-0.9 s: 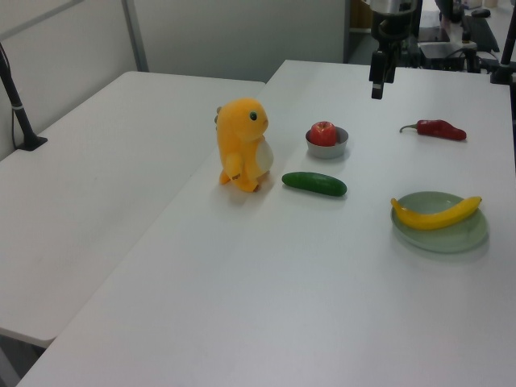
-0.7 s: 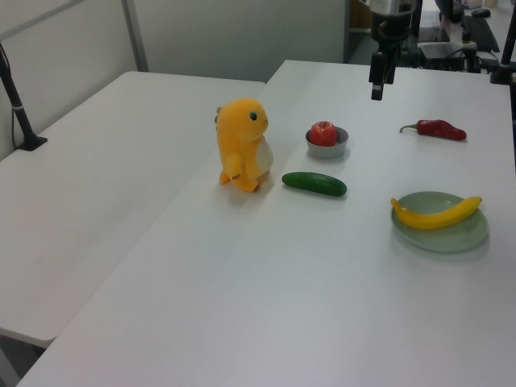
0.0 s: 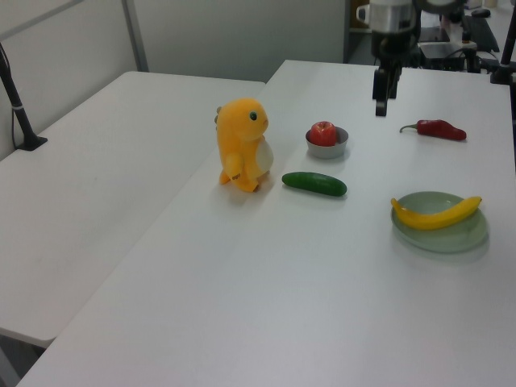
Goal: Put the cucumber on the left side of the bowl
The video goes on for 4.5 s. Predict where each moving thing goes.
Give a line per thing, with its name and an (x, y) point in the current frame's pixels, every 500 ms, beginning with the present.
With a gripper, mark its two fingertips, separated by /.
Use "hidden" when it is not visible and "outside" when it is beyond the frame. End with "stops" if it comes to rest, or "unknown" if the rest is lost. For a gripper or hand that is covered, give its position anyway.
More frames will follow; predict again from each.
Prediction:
green cucumber: (314, 183) (314, 183) (314, 183) (314, 183) (313, 180) (314, 166) (318, 161) (321, 167) stops
gripper: (391, 100)/(382, 116) (385, 138)/(380, 157) (347, 147)/(336, 167) (330, 168)/(318, 190) (323, 178)/(316, 190) (320, 162)/(314, 173) (328, 159)/(322, 169) (331, 151)/(320, 171) (350, 125)/(335, 144) (371, 98)/(356, 116)

